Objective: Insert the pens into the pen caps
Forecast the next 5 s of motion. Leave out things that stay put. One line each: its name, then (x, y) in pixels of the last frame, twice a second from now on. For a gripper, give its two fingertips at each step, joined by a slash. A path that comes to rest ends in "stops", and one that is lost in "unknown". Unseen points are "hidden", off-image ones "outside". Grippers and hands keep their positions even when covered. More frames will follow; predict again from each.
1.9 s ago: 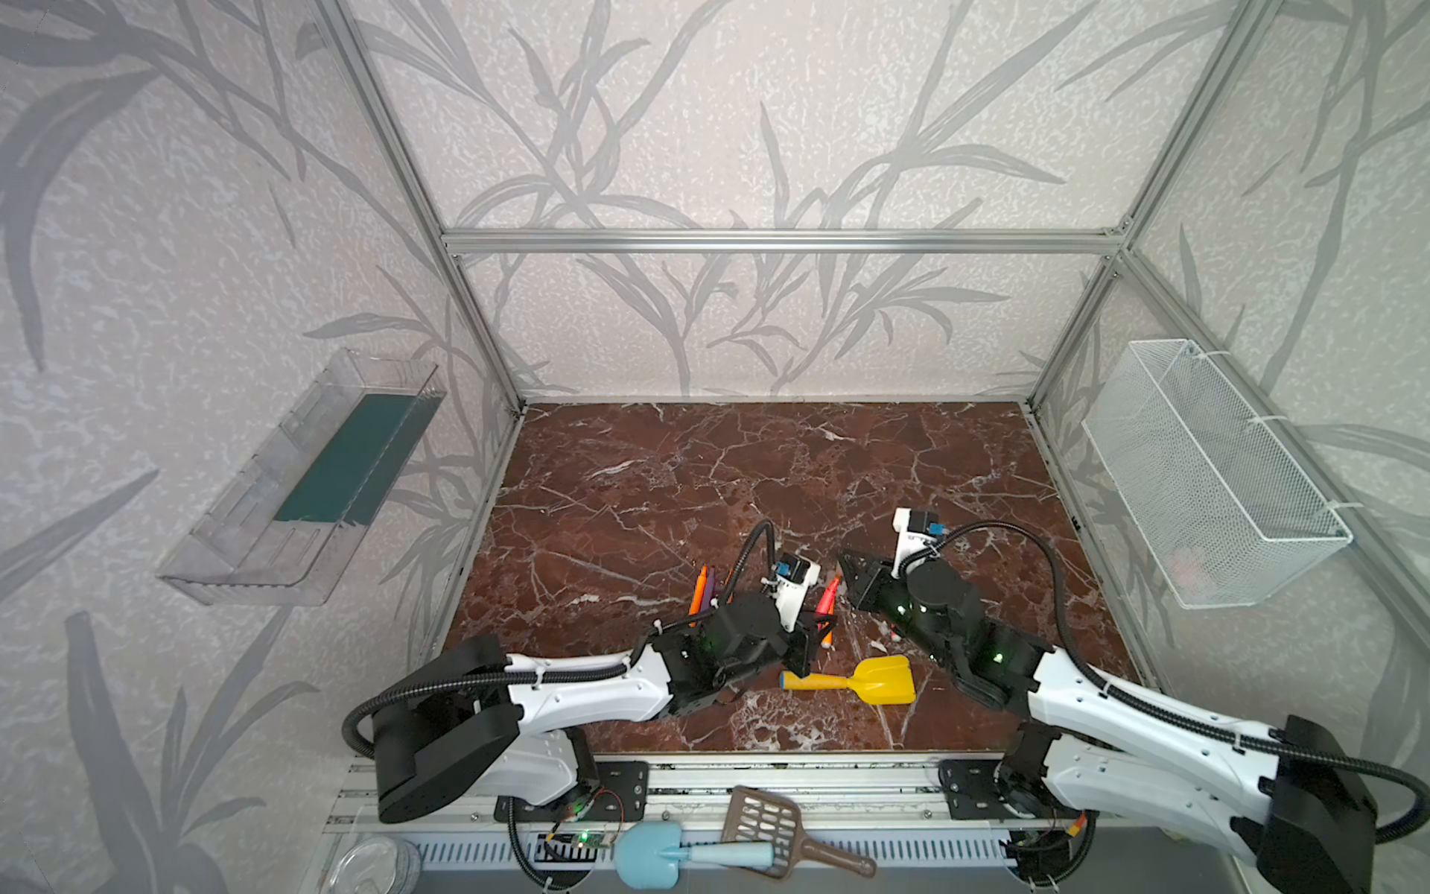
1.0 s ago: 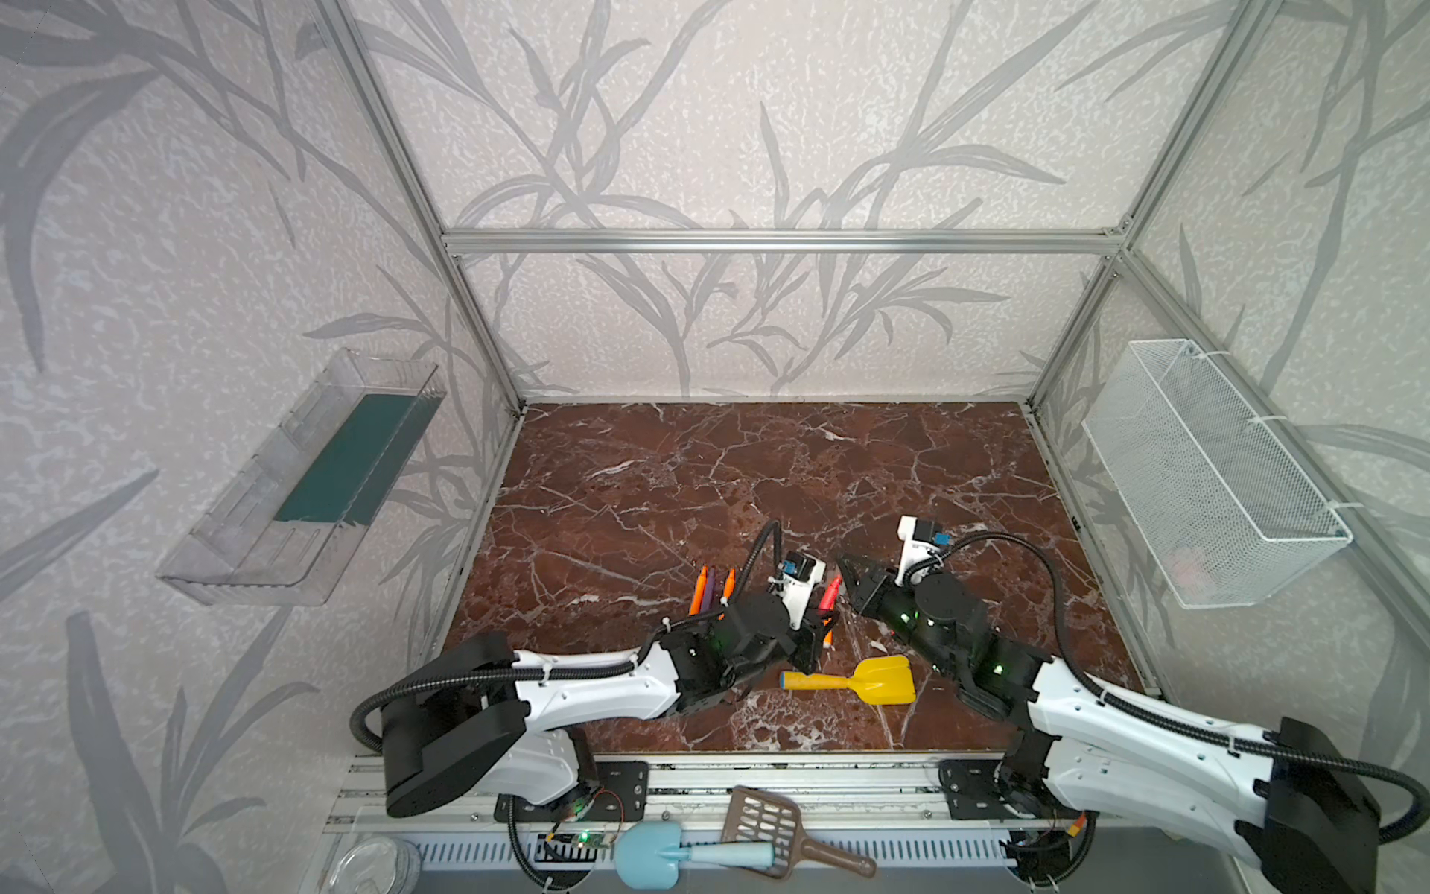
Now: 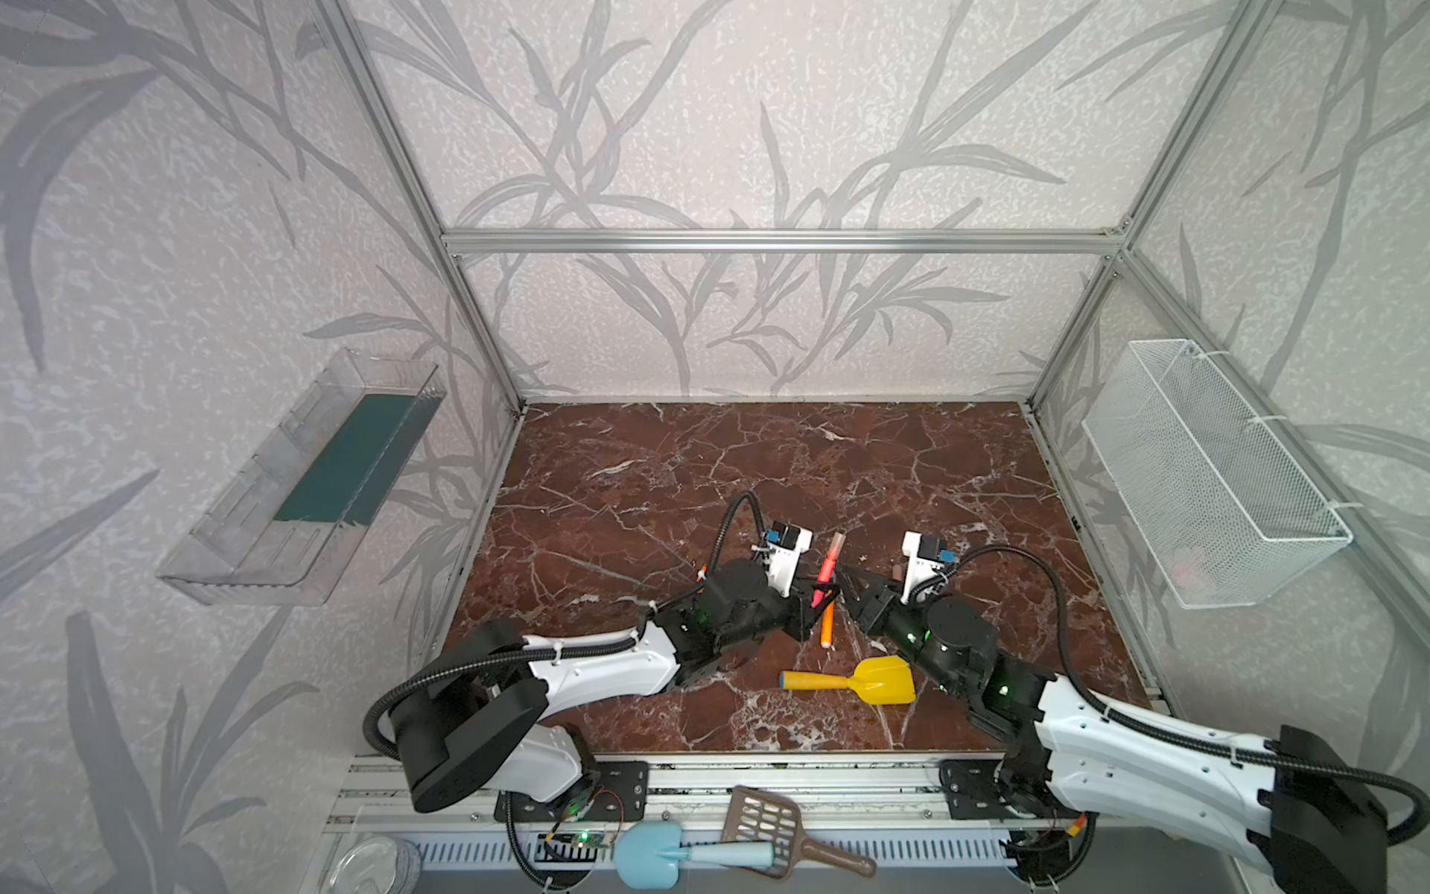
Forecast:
pink highlighter pen: (822, 579) (827, 599) (827, 599) (827, 598) (827, 594) (815, 592) (804, 592) (810, 601) (817, 599) (818, 595) (851, 598)
translucent pen cap: (836, 548) (842, 570) (842, 571) (843, 571) (845, 568) hidden hidden hidden (833, 570) (833, 568) (863, 561)
robot's left gripper: (835, 585)/(839, 588) (841, 606)/(846, 610) (841, 610)/(846, 614) (834, 598)/(839, 602) (838, 593)/(843, 597) (835, 591)/(838, 594) (812, 594)/(817, 597) (822, 602)/(826, 606) (828, 615)/(833, 621) (828, 607)/(832, 612) (791, 568)/(815, 583)
robot's right gripper: (838, 567)/(849, 569) (842, 553)/(863, 555) (837, 551)/(842, 552) (833, 546)/(838, 547) (836, 539)/(839, 540) (826, 536)/(829, 536) (804, 545)/(808, 546) (811, 548)/(814, 547) (816, 565)/(820, 563) (803, 581)/(807, 579) (854, 564)/(861, 564)

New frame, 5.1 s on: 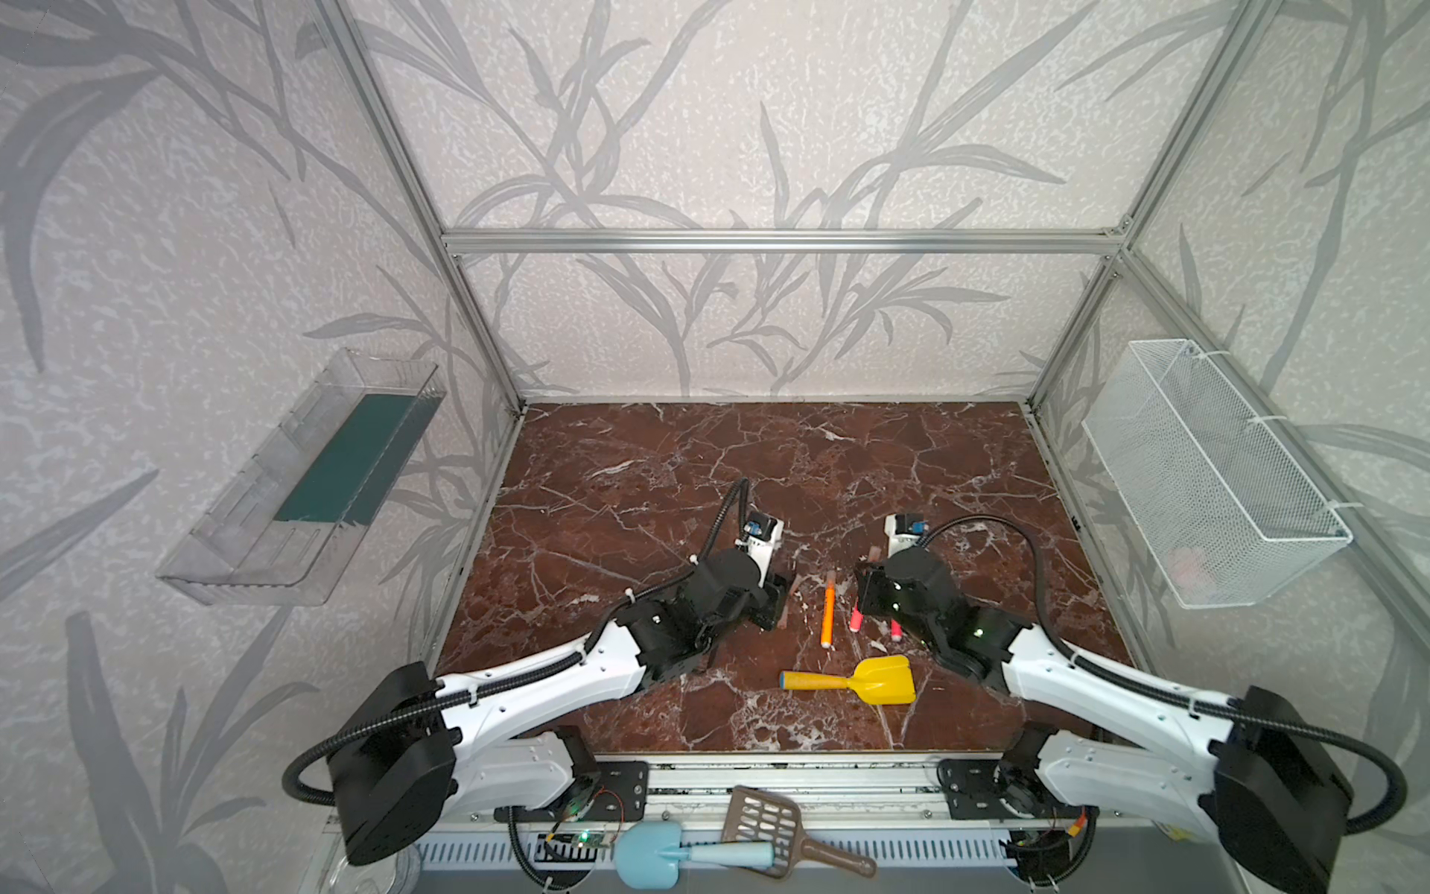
translucent pen cap: (874, 559) hidden hidden (858, 590) (858, 590) (858, 590) (858, 590) hidden hidden hidden hidden
orange highlighter pen: hidden (726, 601) hidden hidden hidden (735, 608) (742, 610) (775, 601) (789, 606) (784, 609) (781, 614)
robot's left gripper: (769, 559)/(794, 571) (723, 559)/(751, 565) (715, 577)/(740, 582) (723, 587)/(741, 591) (729, 595)/(743, 597) (738, 594)/(744, 595) (750, 595)/(755, 596) (778, 606)/(782, 609) (791, 611)/(796, 614) (784, 610)/(789, 613) (782, 612)/(797, 622)
robot's right gripper: (856, 568)/(862, 568) (853, 601)/(859, 602) (854, 600)/(865, 602) (862, 589)/(874, 591) (873, 598)/(886, 601) (876, 596)/(889, 599) (855, 591)/(871, 593) (815, 592)/(831, 592) (782, 587)/(796, 588) (776, 591)/(781, 592) (776, 588)/(779, 589)

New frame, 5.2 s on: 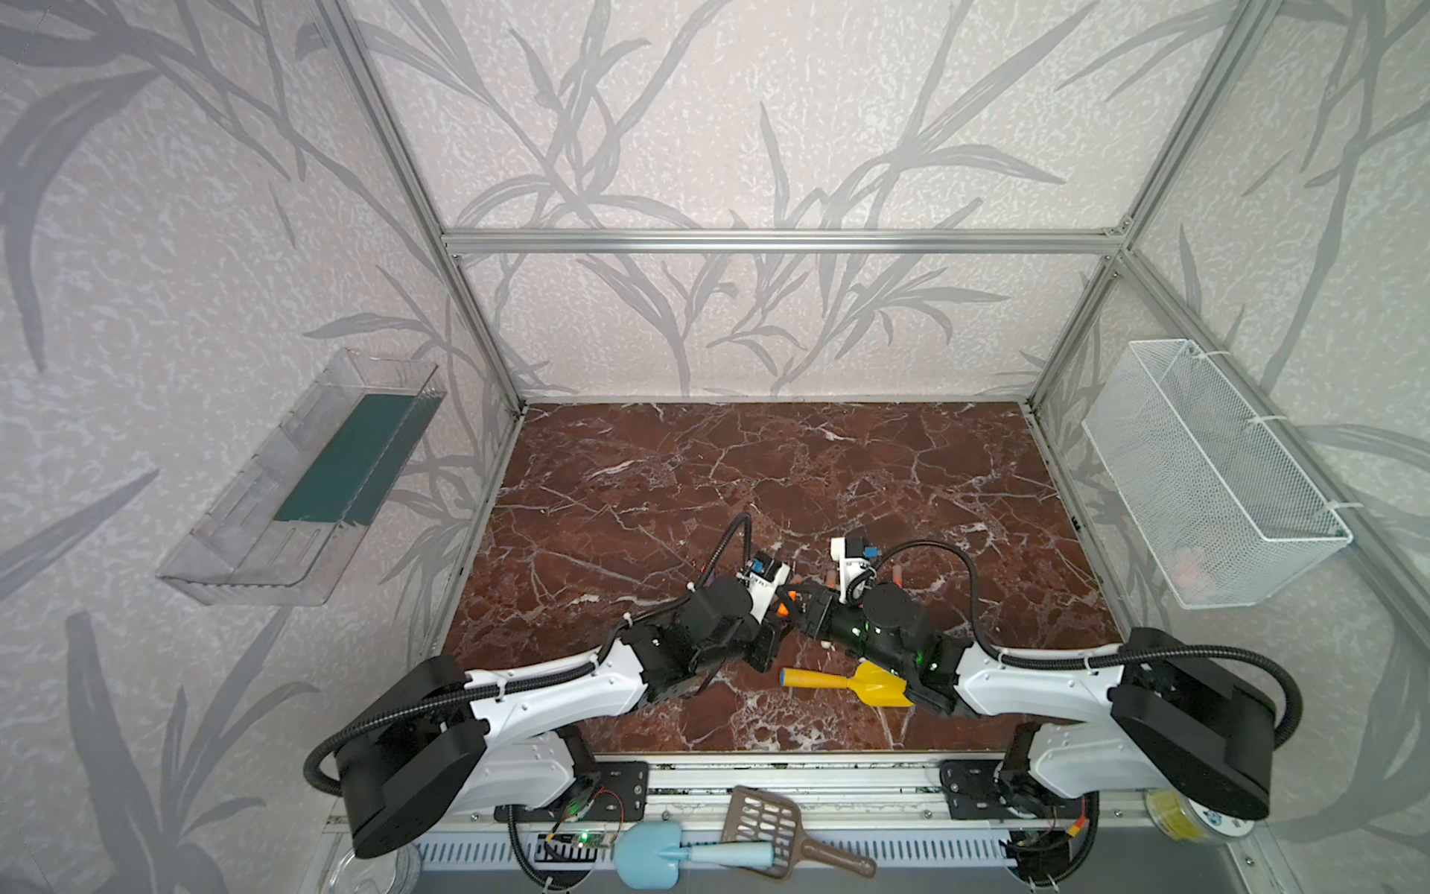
orange highlighter pen: (780, 617) (753, 588) (725, 579) (722, 579) (719, 579) (718, 580) (721, 583) (741, 593) (773, 605) (790, 607) (796, 606)
translucent pen cap: hidden (782, 617) (782, 617) hidden hidden hidden hidden hidden (835, 583) (831, 570) (816, 569)
robot's left gripper: (788, 616)/(795, 621) (759, 593)/(765, 595) (728, 584)/(734, 585) (725, 586)/(731, 587) (724, 584)/(730, 585) (721, 586)/(728, 587) (724, 585)/(730, 586) (744, 594)/(750, 596) (788, 617)/(793, 621) (803, 616)/(808, 619) (806, 614)/(811, 618)
robot's right gripper: (779, 589)/(782, 590) (795, 591)/(808, 594) (797, 604)/(819, 602) (777, 618)/(800, 613) (772, 618)/(793, 612) (778, 620)/(793, 616) (782, 617)/(791, 615) (805, 609)/(812, 607) (843, 569)/(848, 569) (829, 555)/(833, 555) (814, 553)/(818, 554)

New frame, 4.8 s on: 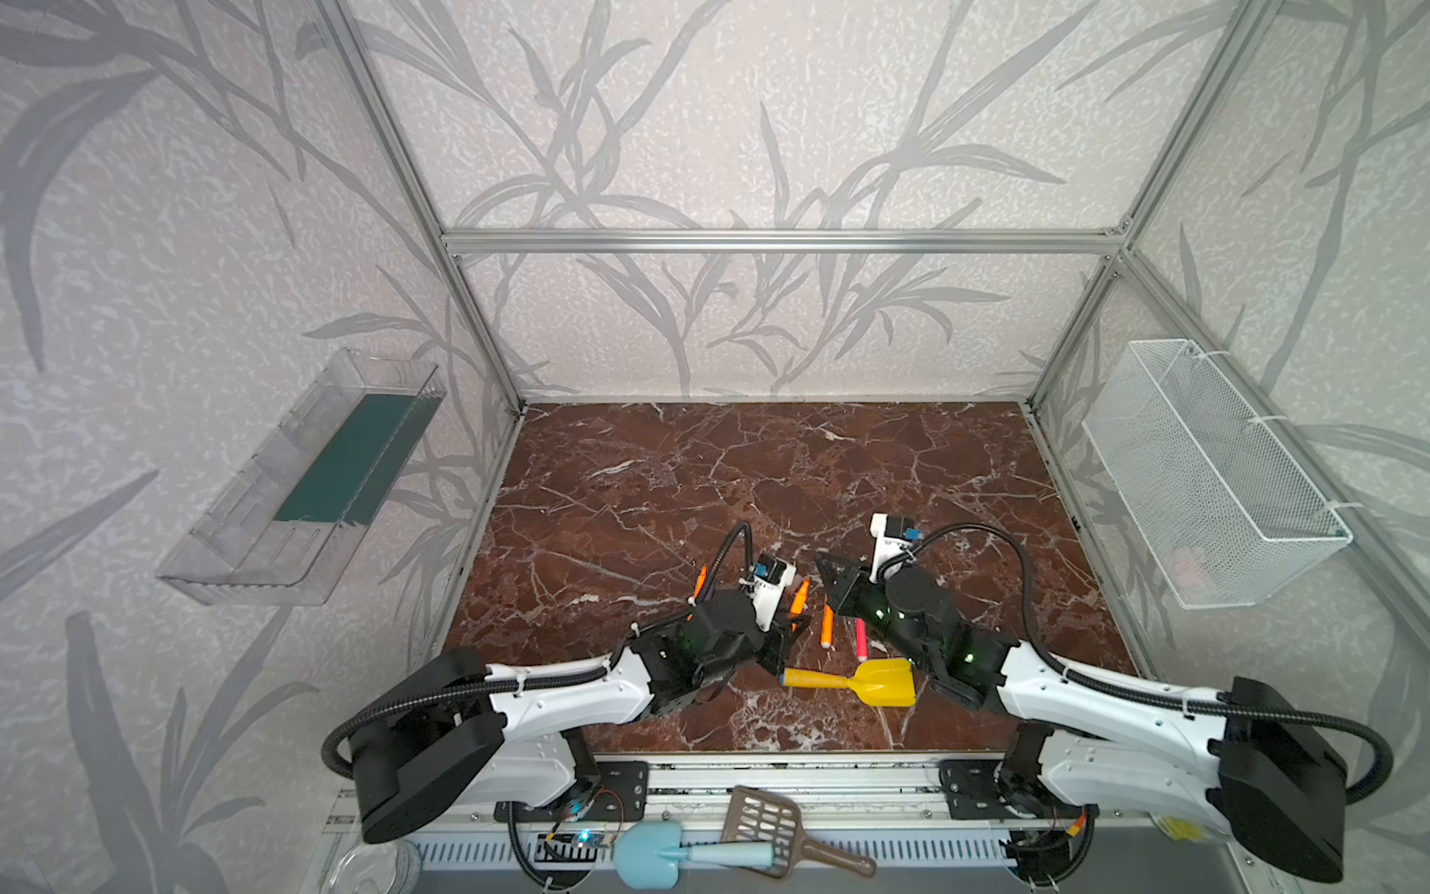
robot's right gripper: (819, 554)/(823, 555) (807, 557)/(811, 558) (800, 562)/(803, 563) (800, 584)/(803, 583) (797, 590)/(803, 589) (838, 582)/(858, 576) (809, 575)/(831, 572) (802, 571)/(808, 571) (797, 573)/(801, 572) stops

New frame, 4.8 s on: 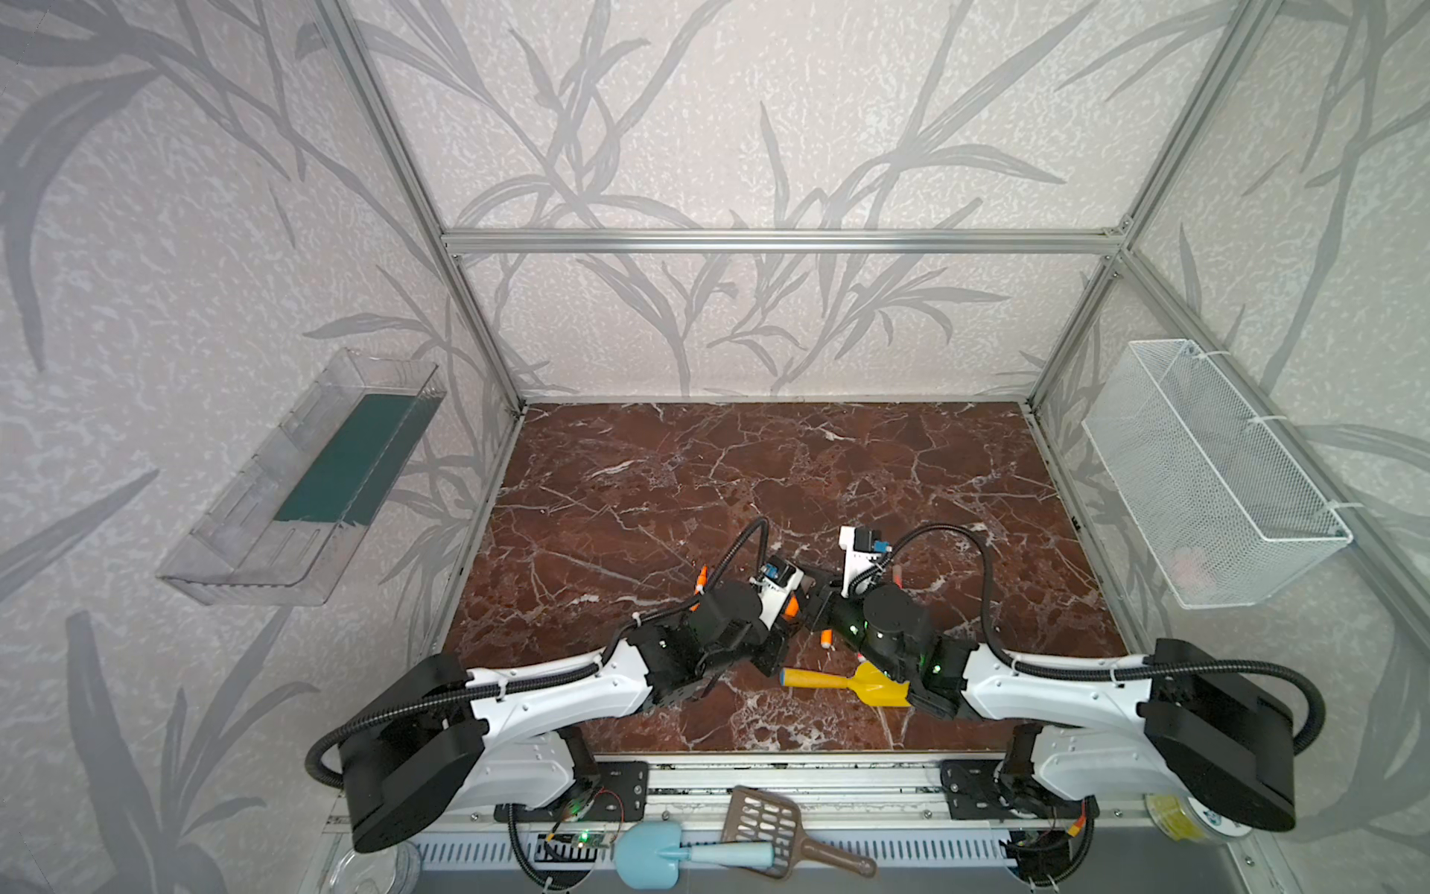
orange highlighter pen: (789, 615) (796, 617) (803, 614) (810, 611) (811, 610) (836, 615) stops
robot's left gripper: (796, 613)/(801, 617) (808, 618)/(812, 622) (817, 622)/(821, 627) (827, 615)/(831, 620) (829, 612)/(833, 617) (810, 603)/(834, 624) (753, 575)/(785, 587) (731, 574)/(765, 585) (722, 575)/(757, 586) (719, 574)/(754, 586) (708, 594)/(739, 602)
robot's right gripper: (786, 572)/(790, 571) (794, 573)/(798, 571) (804, 579)/(808, 577) (806, 591)/(814, 589) (808, 594)/(814, 592) (826, 585)/(832, 584) (846, 590)/(852, 590) (826, 589)/(832, 589) (827, 588)/(841, 588) (833, 585)/(856, 586) (844, 570)/(868, 572)

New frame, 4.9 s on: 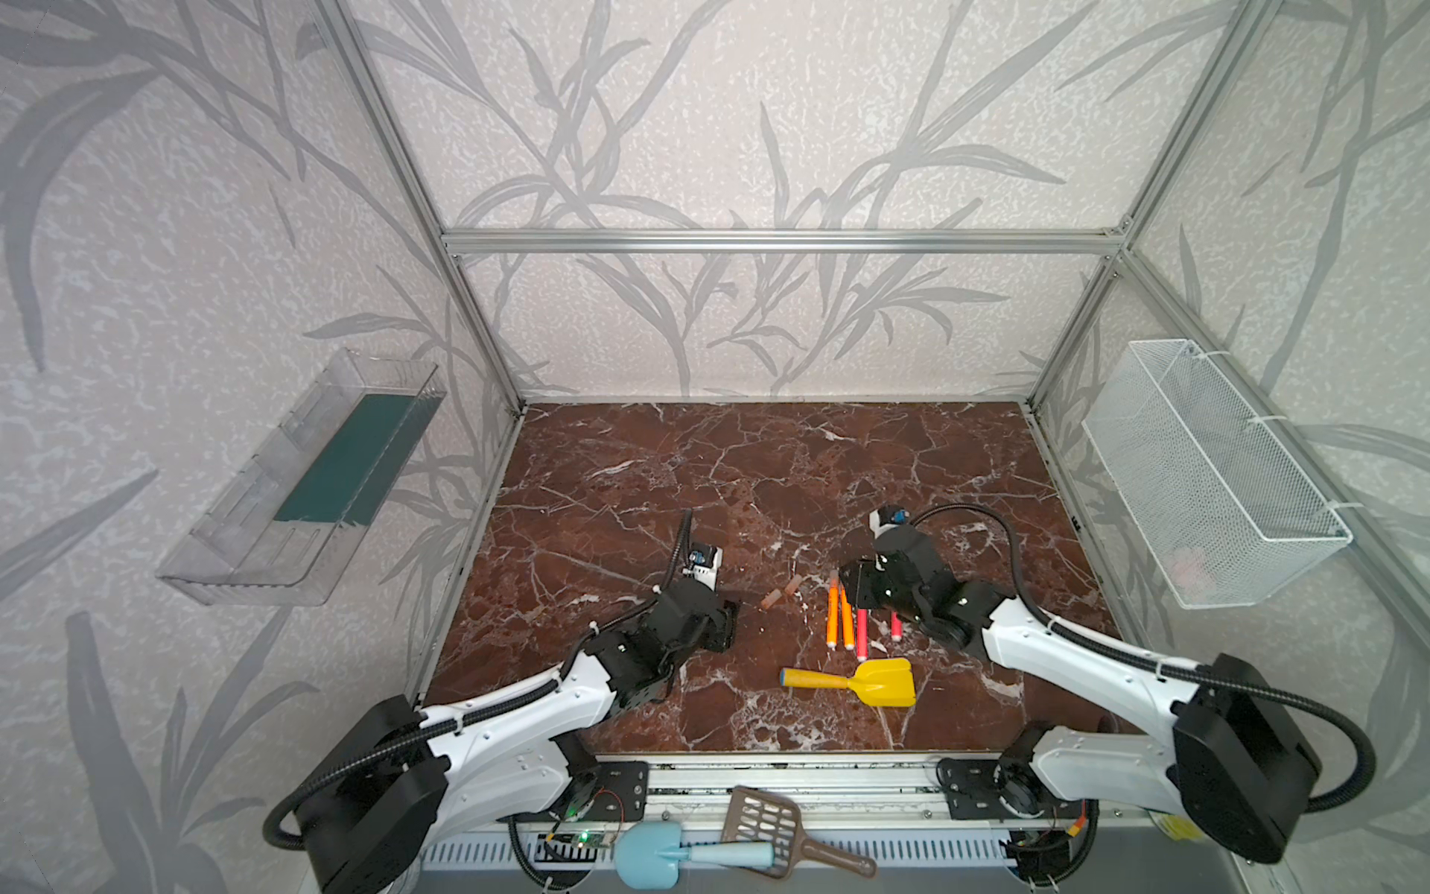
purple highlighter pen: hidden hidden hidden hidden hidden (748, 599) (777, 606) (797, 627) (801, 640) stops
robot's left gripper: (707, 590)/(740, 599) (709, 604)/(735, 609) (702, 611)/(724, 616) (708, 608)/(726, 612) (717, 605)/(724, 606) (730, 604)/(735, 605) (781, 619)/(786, 623) (798, 629)/(803, 633) (807, 637)/(811, 642) (808, 642)/(813, 647) (811, 631)/(826, 646)
robot's right gripper: (841, 570)/(865, 572) (851, 584)/(875, 585) (845, 600)/(869, 599) (845, 601)/(870, 600) (846, 599)/(871, 598) (843, 601)/(870, 600) (824, 605)/(843, 603) (813, 606)/(829, 603) (811, 608)/(824, 607) (809, 604)/(813, 604) (805, 609)/(808, 609)

